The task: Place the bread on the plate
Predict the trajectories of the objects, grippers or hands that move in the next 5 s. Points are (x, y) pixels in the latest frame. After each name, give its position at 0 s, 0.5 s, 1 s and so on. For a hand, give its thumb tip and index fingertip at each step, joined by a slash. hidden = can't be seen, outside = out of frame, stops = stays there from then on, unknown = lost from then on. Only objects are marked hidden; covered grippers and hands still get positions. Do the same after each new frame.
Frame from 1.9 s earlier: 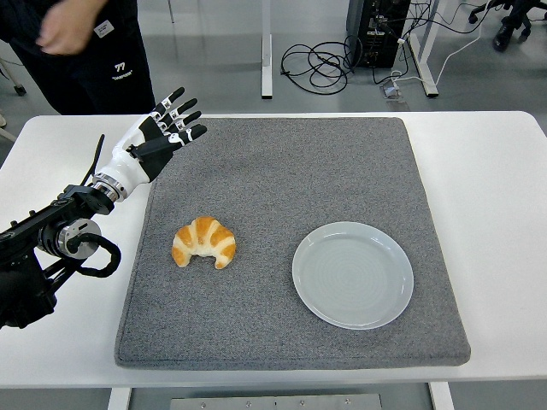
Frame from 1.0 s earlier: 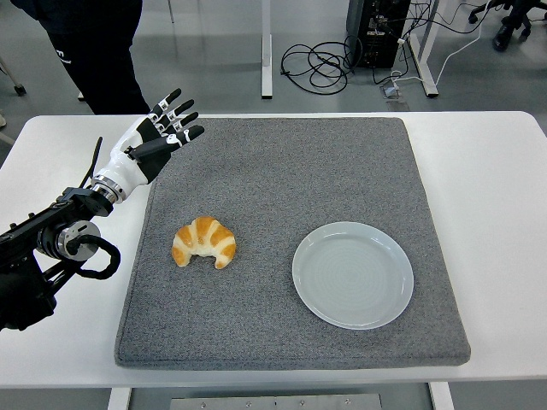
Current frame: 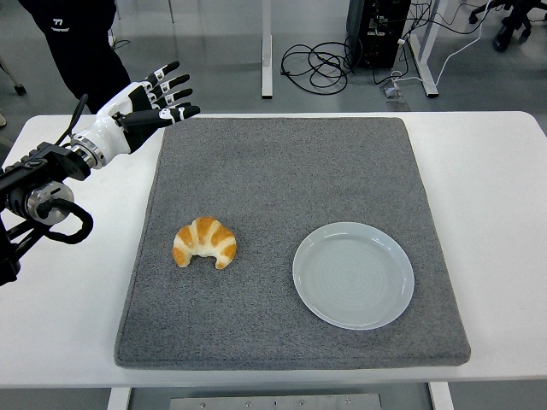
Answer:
croissant: (204, 241) (204, 241) (204, 241) (204, 241) (204, 241) (204, 241) (204, 241) (204, 240) (204, 235) (193, 218) (172, 165)
black and white robot hand: (199, 109)/(179, 63) (218, 133)/(222, 62) (205, 193)/(238, 116) (195, 237)/(235, 165) (197, 254)/(235, 184) (206, 263)/(240, 195) (207, 259)/(236, 200) (211, 257)/(234, 225) (213, 250)/(233, 224) (201, 233)/(222, 208) (183, 180)/(201, 152)

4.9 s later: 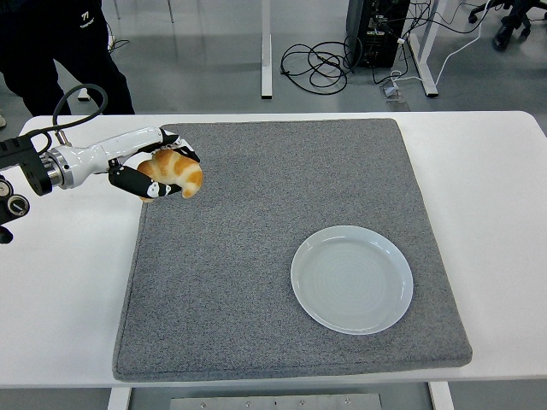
croissant: (170, 173) (178, 135) (202, 115) (279, 151) (348, 199) (357, 233) (363, 260) (362, 272) (357, 271) stops
black and white robot hand: (180, 189)/(199, 161) (191, 148)/(206, 117) (216, 130)/(231, 99) (289, 167)/(311, 140) (355, 217)/(383, 194) (364, 248)/(392, 228) (368, 274)/(396, 256) (367, 287)/(394, 267) (363, 286)/(389, 266) (362, 285)/(394, 252) (362, 291)/(397, 248)

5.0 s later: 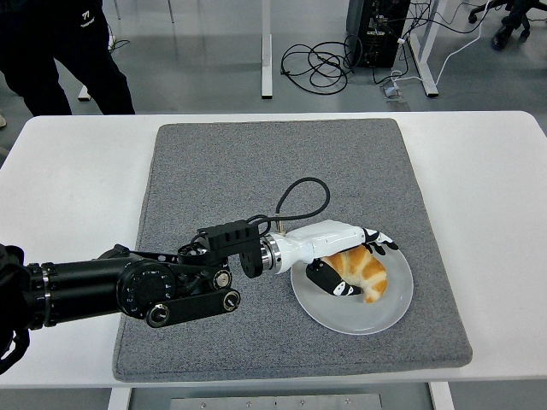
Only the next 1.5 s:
black and white robot hand: (362, 291)/(397, 248) (357, 268)/(387, 202) (346, 219)/(359, 141) (303, 151)/(290, 83)

